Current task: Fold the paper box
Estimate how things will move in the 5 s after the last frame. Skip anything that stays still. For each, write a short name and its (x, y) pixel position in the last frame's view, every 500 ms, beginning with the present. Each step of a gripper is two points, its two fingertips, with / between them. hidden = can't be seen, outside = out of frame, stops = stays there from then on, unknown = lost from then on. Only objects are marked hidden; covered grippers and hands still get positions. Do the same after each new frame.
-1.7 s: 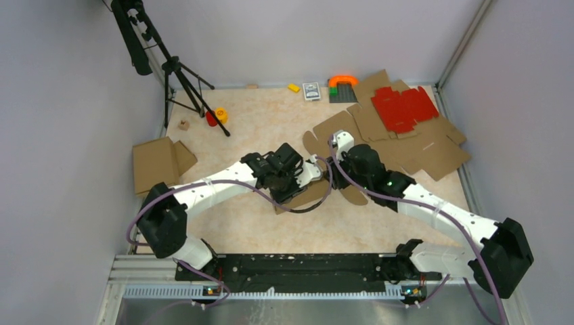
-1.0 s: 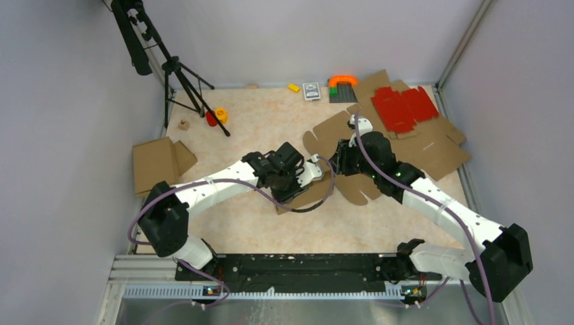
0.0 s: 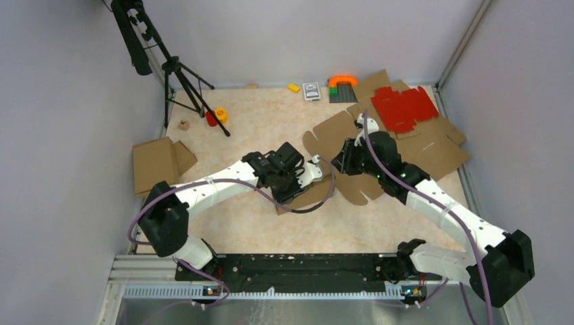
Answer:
robot's left gripper: (287, 195)/(290, 202) (287, 195)/(290, 202) (288, 196)/(290, 203) (288, 195)/(291, 202) (287, 190)/(293, 203) (292, 181)/(298, 192) (285, 194)/(285, 194) (285, 205)/(285, 205) (279, 196)/(279, 196) (280, 208)/(280, 208) (281, 199)/(281, 199)
robot's right gripper: (332, 160)/(338, 160) (331, 173)/(334, 172) (332, 171)/(336, 171) (333, 173)/(336, 173) (334, 173)/(335, 172) stops

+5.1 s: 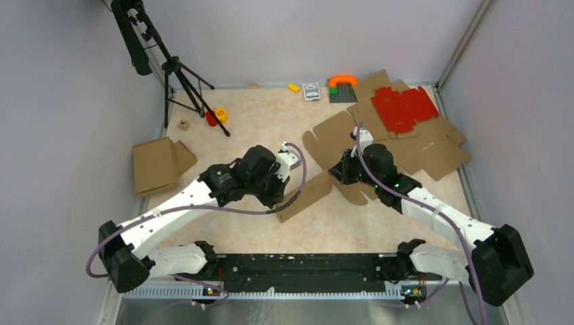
brown folded cardboard box: (304, 196) (304, 196) (304, 196) (304, 196) (297, 190) (260, 164) (186, 145) (148, 153) (151, 162) (167, 159) (152, 166)
robot's left gripper: (283, 200)/(283, 200) (284, 193)/(285, 194) (292, 168)/(310, 185) (302, 180)/(318, 197) (300, 188)/(305, 193) (260, 160)/(267, 162) (183, 142)/(188, 142) (154, 148)/(158, 149) (144, 148)/(156, 155) (157, 142)/(174, 149) (141, 160)/(164, 161)
robot's right gripper: (331, 170)/(331, 170) (331, 170)/(331, 170) (331, 170)/(332, 170) (332, 171)/(332, 170) (338, 169)/(339, 169) (361, 159)/(361, 159) (353, 171)/(353, 170) (347, 175)/(347, 175) stops

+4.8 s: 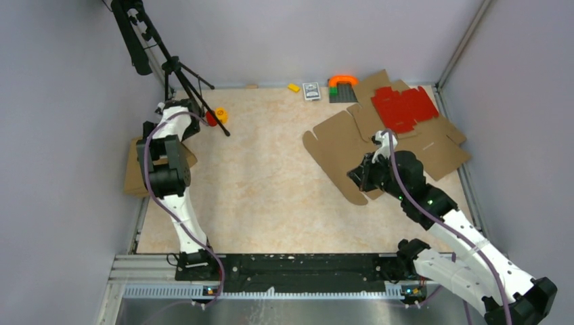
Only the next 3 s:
brown folded cardboard box: (149, 167) (159, 164) (166, 161) (162, 161) (162, 160) (154, 160) (155, 160)
robot's left gripper: (139, 159)/(160, 163) (158, 156)/(183, 153) (176, 146)/(202, 139) (221, 156)/(244, 151) (209, 152)/(233, 149) (188, 159)/(211, 152) (199, 157)/(222, 154)
robot's right gripper: (348, 172)/(349, 172) (347, 172)/(347, 172) (344, 172)/(344, 172) (333, 180)/(350, 176) (357, 156)/(380, 156) (379, 162)/(402, 163) (382, 154)/(408, 156)

